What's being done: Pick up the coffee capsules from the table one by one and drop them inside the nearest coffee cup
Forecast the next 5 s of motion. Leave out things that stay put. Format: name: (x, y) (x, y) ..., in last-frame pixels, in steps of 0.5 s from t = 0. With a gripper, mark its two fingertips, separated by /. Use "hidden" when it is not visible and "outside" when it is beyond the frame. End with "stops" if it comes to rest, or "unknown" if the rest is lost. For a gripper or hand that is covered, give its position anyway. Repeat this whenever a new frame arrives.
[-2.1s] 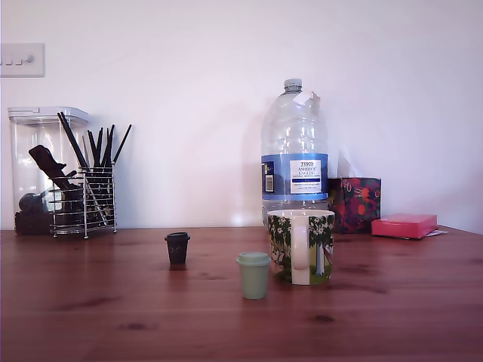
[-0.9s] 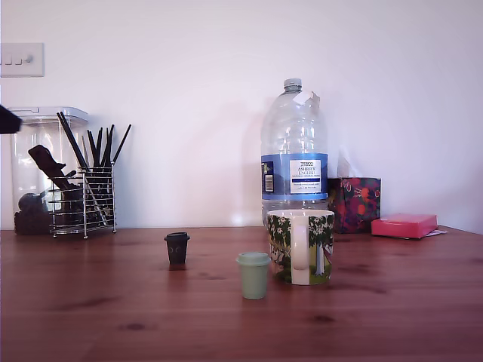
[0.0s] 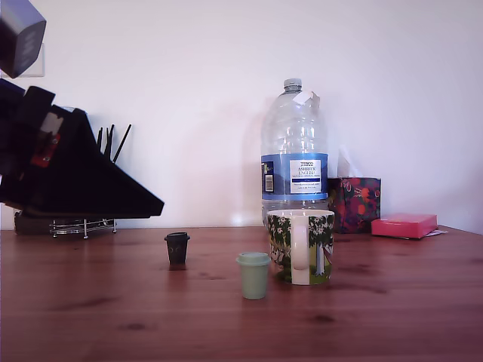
light green coffee capsule: (254, 275) (254, 275) (254, 275) (254, 275) (254, 275) (256, 276) (260, 276) (264, 219) (268, 163) (272, 106) (283, 137)
black robot gripper: (162, 208)/(155, 207) (184, 220)/(170, 216) (210, 235)/(188, 228) (244, 253)/(216, 242) (277, 273)/(245, 259) (285, 289)/(259, 276) (275, 292)/(261, 284) (279, 234)/(263, 231) (284, 177)/(266, 177) (288, 119)/(268, 123) (298, 149)/(277, 153)

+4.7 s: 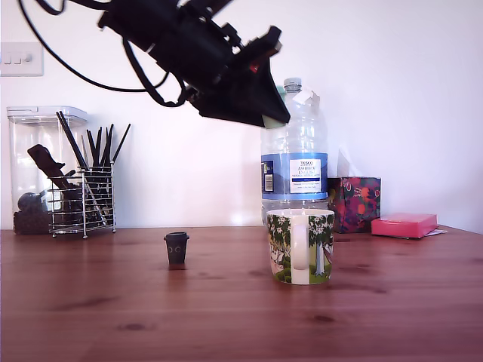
light green coffee capsule: (272, 106) (290, 157) (300, 179) hidden hidden hidden hidden hidden hidden hidden hidden
black robot gripper: (288, 119)/(268, 123) (304, 170)/(283, 173) (315, 174)/(288, 177) (305, 169)/(286, 171) (296, 163)/(284, 164) (257, 152)/(250, 152) (186, 128)/(180, 128) (141, 161)/(135, 162) (125, 181)/(119, 181) (144, 181)/(106, 182) (152, 230)/(117, 225)

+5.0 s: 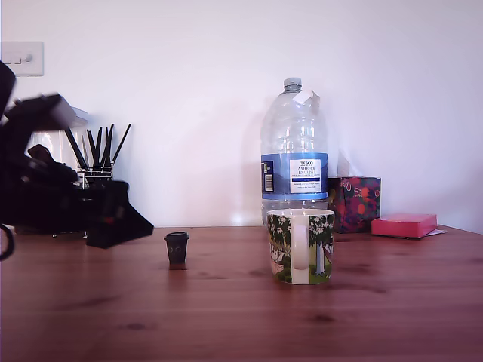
black coffee capsule: (177, 247) (177, 247) (177, 247) (177, 247) (177, 247) (178, 248) (201, 195) (244, 144) (281, 149) (292, 161) (304, 173)
black robot gripper: (152, 230)/(117, 225) (171, 235)/(136, 230) (190, 241)/(156, 236) (195, 254)/(162, 249) (191, 256)/(169, 252) (188, 258)/(173, 255) (209, 208)/(195, 206) (252, 159)/(236, 159) (289, 166)/(273, 165) (299, 178)/(285, 178) (309, 190)/(298, 191)

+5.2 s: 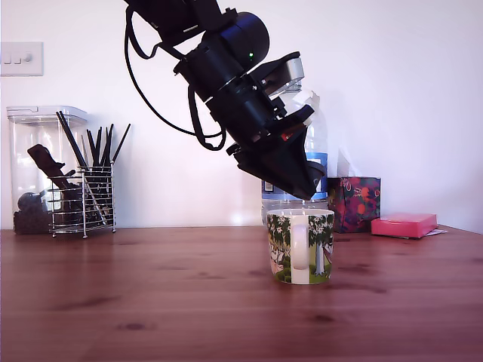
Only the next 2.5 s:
black robot gripper: (312, 195)/(303, 196) (316, 196)/(289, 199) (271, 170)/(248, 170) (215, 136)/(199, 133) (105, 101)/(91, 101) (4, 117)/(0, 118)

